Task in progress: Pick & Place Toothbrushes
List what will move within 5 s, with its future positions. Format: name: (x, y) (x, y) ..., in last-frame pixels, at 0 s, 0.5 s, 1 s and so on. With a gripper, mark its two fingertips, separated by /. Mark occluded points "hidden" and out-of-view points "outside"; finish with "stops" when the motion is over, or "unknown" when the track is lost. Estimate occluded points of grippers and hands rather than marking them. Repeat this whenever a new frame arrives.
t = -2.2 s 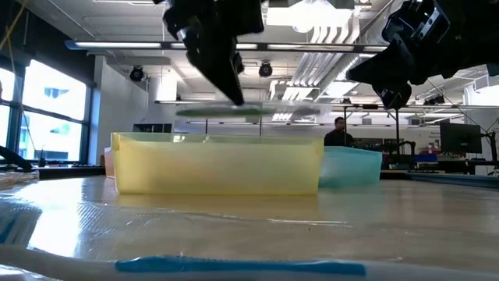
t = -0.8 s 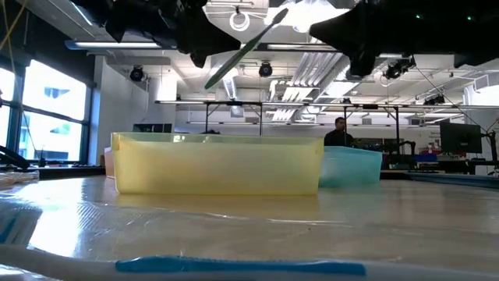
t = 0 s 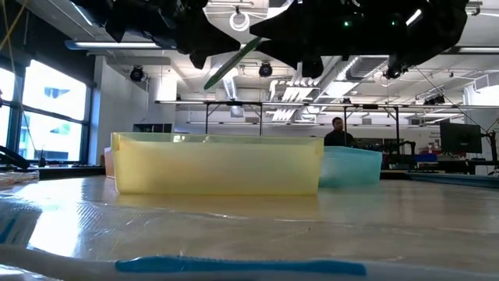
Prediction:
green wrapped toothbrush: (246, 49) (247, 48) (246, 48) (246, 48) (247, 49) (253, 57) (280, 78) (307, 100) (322, 121) hidden hidden
robot's left gripper: (237, 46)/(237, 46) (237, 47)/(237, 47) (237, 47)/(237, 47) (236, 55)/(235, 49) (237, 54)/(235, 46) (227, 50)/(227, 44) (217, 61)/(216, 55) (218, 61)/(216, 55) (218, 61)/(216, 55) (217, 63)/(215, 56) (213, 68)/(212, 62)
robot's right gripper: (252, 29)/(257, 44) (254, 31)/(255, 36) (254, 33)/(255, 34) (254, 34)/(255, 35) (255, 36)/(255, 37) (260, 45)/(260, 46) (295, 60)/(296, 61) (324, 82)/(324, 83) (323, 109)/(324, 110) (326, 125)/(334, 131) (332, 126)/(340, 130)

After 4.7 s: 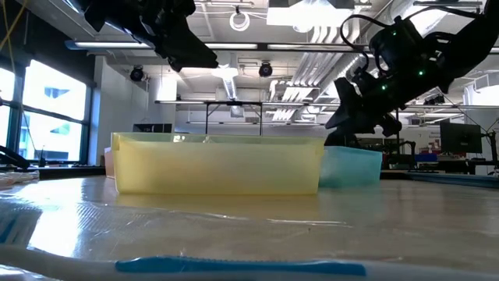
robot's left gripper: (215, 65)/(214, 59) (212, 71)/(210, 65) (212, 71)/(210, 65) (212, 71)/(210, 65) (213, 69)/(211, 63) (214, 67)/(213, 60) (213, 67)/(213, 59) (209, 73)/(208, 64) (203, 80)/(202, 71) (196, 87)/(195, 79) (197, 89)/(196, 81)
robot's right gripper: (327, 127)/(336, 132) (327, 122)/(335, 126) (325, 103)/(329, 107) (328, 58)/(328, 64) (329, 48)/(328, 52) (326, 66)/(326, 66) (325, 70)/(325, 71) (327, 25)/(327, 25) outside outside outside

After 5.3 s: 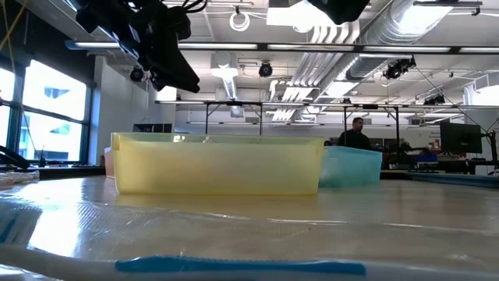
blue and white wrapped toothbrush: (249, 266) (249, 266) (249, 266) (249, 268) (248, 270) (246, 272) (246, 263) (238, 234) (229, 159) (245, 69) (262, 55)
robot's left gripper: (197, 89)/(196, 82) (196, 90)/(196, 82) (193, 92)/(193, 85) (193, 92)/(193, 85) (192, 94)/(191, 87) (191, 95)/(191, 88) (189, 97)/(188, 90) (188, 98)/(187, 91) (193, 93)/(192, 87) (204, 60)/(203, 54) (211, 36)/(211, 30)
robot's right gripper: outside outside outside outside/(313, 41) (355, 178)/(288, 191) outside/(270, 278) outside (288, 275)/(286, 273) (260, 162)/(259, 163) (287, 48)/(286, 49) (310, 42)/(309, 43)

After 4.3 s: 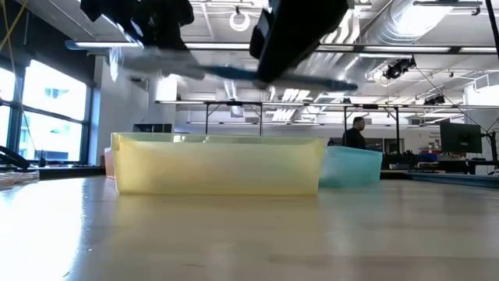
blue and white wrapped toothbrush: (239, 74) (255, 60) (272, 47) (274, 39) (256, 41) (239, 61) (233, 90) (236, 126) (242, 139) hidden hidden
robot's left gripper: (201, 77)/(200, 71) (212, 34)/(212, 28) (211, 37)/(210, 31) (209, 38)/(207, 32) (165, 20)/(161, 13) (135, 30)/(129, 23) stops
robot's right gripper: (264, 85)/(264, 86) (308, 40)/(308, 41) (305, 46)/(304, 46) (295, 44)/(294, 45) (271, 48)/(270, 48) (247, 61)/(247, 62) (239, 93)/(239, 93) (244, 132)/(244, 132) (252, 144)/(253, 144) stops

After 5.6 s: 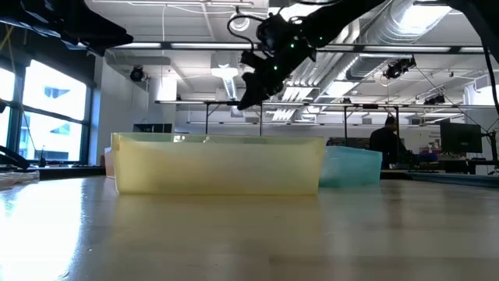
robot's left gripper: (133, 40)/(127, 34) (133, 43)/(127, 35) (129, 52)/(123, 44) (128, 54)/(123, 45) (127, 57)/(122, 48) (128, 55)/(123, 46) (133, 41)/(129, 30) (133, 41)/(130, 28) (140, 34)/(137, 20) (146, 58)/(146, 55) (109, 50)/(109, 50)
robot's right gripper: (241, 109)/(242, 109) (222, 86)/(223, 86) (201, 65)/(201, 65) (197, 55)/(197, 55) (193, 45)/(193, 45) (257, 29)/(257, 30) (327, 4)/(327, 4) (357, 16)/(357, 17) (357, 44)/(357, 44) stops

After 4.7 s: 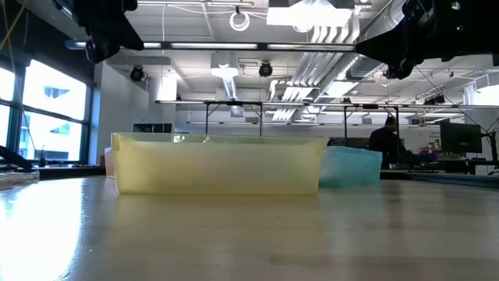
wrapped toothbrush with white head: hidden hidden hidden hidden hidden hidden hidden hidden hidden (11, 136) (66, 86)
robot's left gripper: (143, 49)/(143, 48) (68, 64)/(68, 64) outside outside outside outside outside outside outside outside (123, 87)/(123, 87)

